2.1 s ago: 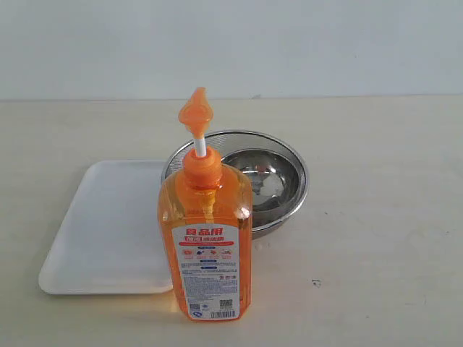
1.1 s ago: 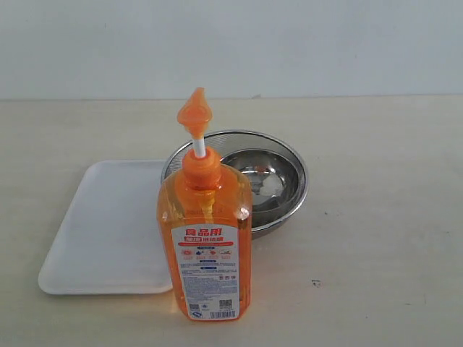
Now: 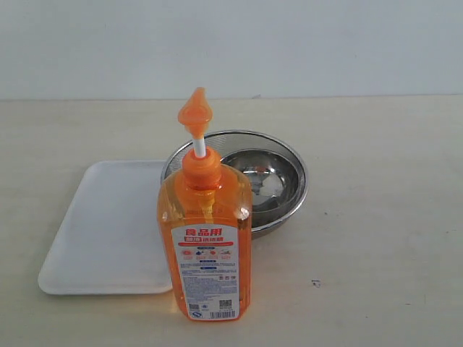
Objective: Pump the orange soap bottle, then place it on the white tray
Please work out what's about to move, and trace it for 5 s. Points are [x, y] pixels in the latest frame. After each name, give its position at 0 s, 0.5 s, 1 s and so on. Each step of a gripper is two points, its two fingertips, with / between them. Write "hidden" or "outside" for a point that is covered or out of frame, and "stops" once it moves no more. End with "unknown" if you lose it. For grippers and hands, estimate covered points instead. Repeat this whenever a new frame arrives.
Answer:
robot's right gripper: outside outside outside outside [328, 136]/[328, 136] [323, 159]/[323, 159] [272, 197]/[272, 197] [275, 186]/[275, 186] [304, 157]/[304, 157] [445, 128]/[445, 128] [406, 127]/[407, 127]

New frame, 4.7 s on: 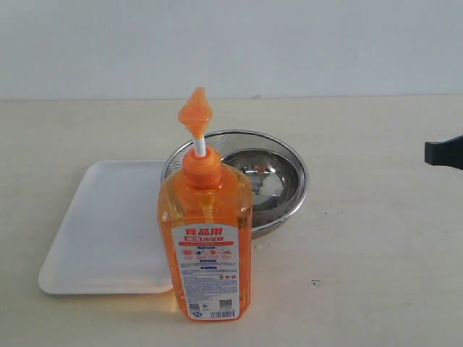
robot's right gripper: outside [396, 135]/[396, 135] [388, 132]/[389, 132] [324, 123]/[324, 123] [308, 161]/[308, 160] [297, 196]/[297, 196] [256, 248]/[276, 188] [247, 239]/[270, 180] [246, 237]/[274, 174] [221, 246]/[252, 175] [217, 244]/[246, 176]

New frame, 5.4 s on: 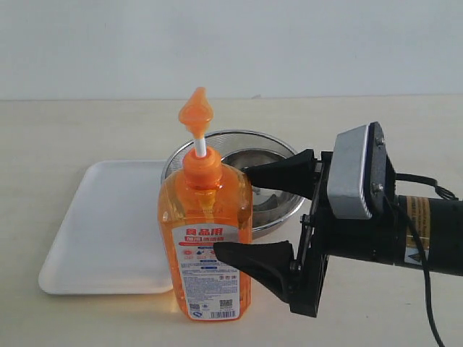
orange soap pump bottle: [206, 228] [206, 228] [206, 228] [206, 228] [203, 229] [200, 231] [199, 230] [204, 229] [228, 231] [267, 222] [312, 209]
robot's right gripper: [216, 245]/[245, 176] [214, 248]/[243, 181] [205, 258]/[230, 197] [189, 259]/[212, 194] [169, 256]/[198, 190] [172, 246]/[195, 196] [174, 238]/[198, 193] [175, 239]/[199, 193] [194, 239]/[220, 193] [238, 231]/[271, 191] [275, 206]/[315, 175]

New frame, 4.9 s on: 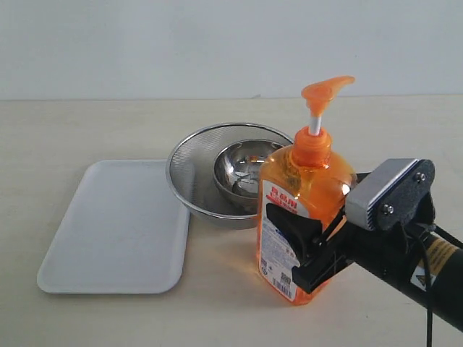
orange soap pump bottle: [305, 210] [341, 200] [373, 182] [356, 163] [357, 139] [352, 140] [349, 138] [349, 138] [351, 139] [352, 139] [356, 140]
robot's right gripper: [272, 207]/[311, 177] [314, 190]/[359, 168] [343, 169]/[393, 155] [328, 149]/[376, 138] [328, 124]/[377, 115] [327, 125]/[375, 121] [324, 121]/[370, 118] [324, 121]/[372, 118] [324, 107]/[377, 104] [327, 100]/[383, 97] [339, 90]/[399, 89]

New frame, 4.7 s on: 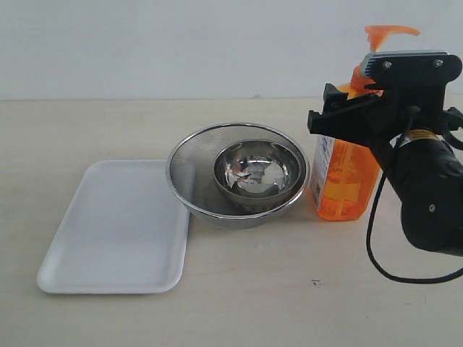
robot's right gripper: [328, 91]/[388, 89] [337, 91]/[397, 91] [330, 88]/[389, 90] [327, 90]/[389, 92] [318, 100]/[391, 103] [314, 95]/[391, 95] [317, 99]/[395, 95] [319, 108]/[399, 103] [345, 106]/[433, 104] [430, 71]/[436, 70] outside

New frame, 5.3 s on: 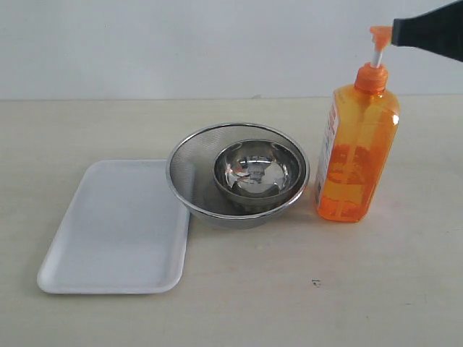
robot's right gripper: [457, 19]/[457, 19] [436, 30]/[436, 30] [437, 28]/[437, 28] [422, 40]/[423, 40] [423, 40]/[423, 40] [416, 31]/[416, 31] [418, 27]/[418, 27] [400, 34]/[400, 34] [399, 20]/[399, 20] [383, 24]/[383, 24] [377, 6]/[377, 6]

